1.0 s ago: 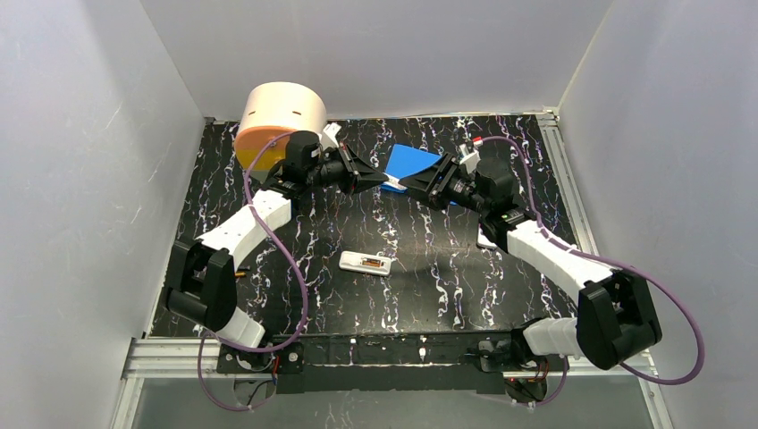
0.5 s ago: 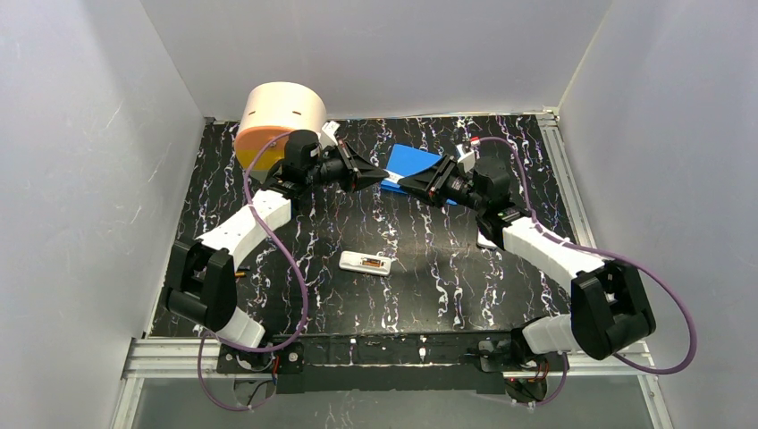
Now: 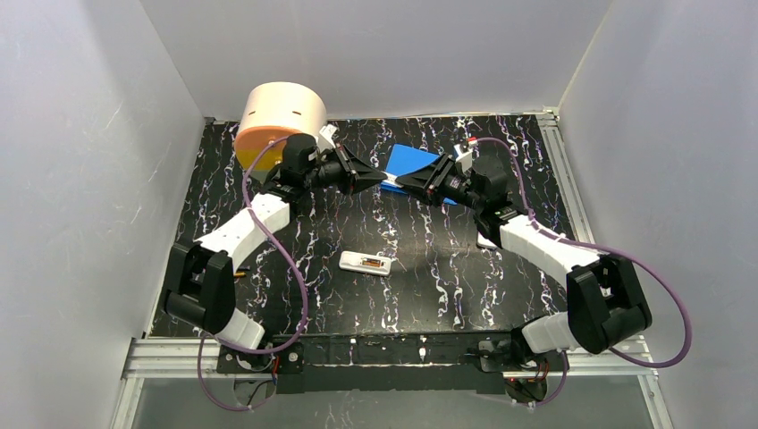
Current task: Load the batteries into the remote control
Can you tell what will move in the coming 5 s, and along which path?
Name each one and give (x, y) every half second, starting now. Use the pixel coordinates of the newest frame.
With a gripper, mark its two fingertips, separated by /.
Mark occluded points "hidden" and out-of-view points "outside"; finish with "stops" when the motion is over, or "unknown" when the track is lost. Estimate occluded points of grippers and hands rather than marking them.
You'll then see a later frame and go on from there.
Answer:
white battery cover: (391, 180) (390, 186) (394, 219) (377, 247) (370, 259) stops
robot's left gripper: (387, 177)/(387, 176) (380, 195)/(388, 178) (346, 225)/(369, 208) (325, 258)/(350, 246) (323, 267)/(347, 256) (323, 268)/(347, 259) (328, 264)/(349, 256) stops
robot's right gripper: (397, 179)/(398, 184) (397, 185)/(398, 187) (400, 219)/(401, 220) (379, 253)/(380, 254) (377, 256)/(378, 257) (376, 256)/(377, 257) (377, 259)/(378, 260) (375, 259)/(377, 260) (374, 256)/(382, 262) (377, 251)/(383, 255) (373, 258)/(377, 260)

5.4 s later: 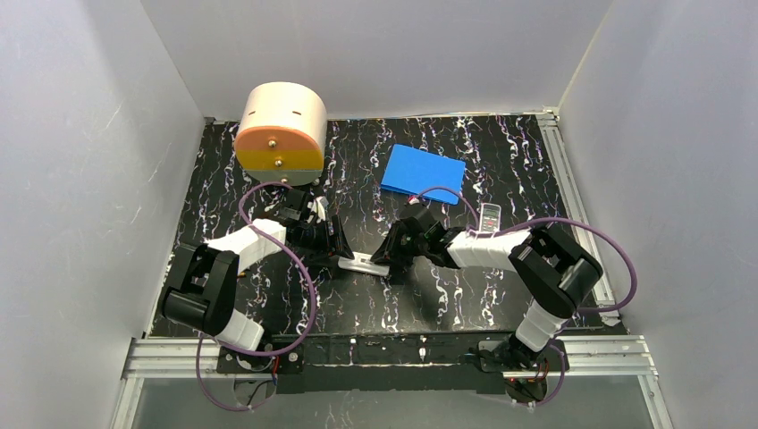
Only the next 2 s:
robot's left gripper: (333, 264)/(352, 257) (326, 251)/(349, 244) (292, 235)/(324, 226) (230, 231)/(267, 220) (198, 241)/(240, 229)
robot's right gripper: (373, 259)/(376, 261) (365, 245)/(378, 248) (409, 216)/(439, 218) (451, 209)/(487, 211) (525, 180)/(567, 190)

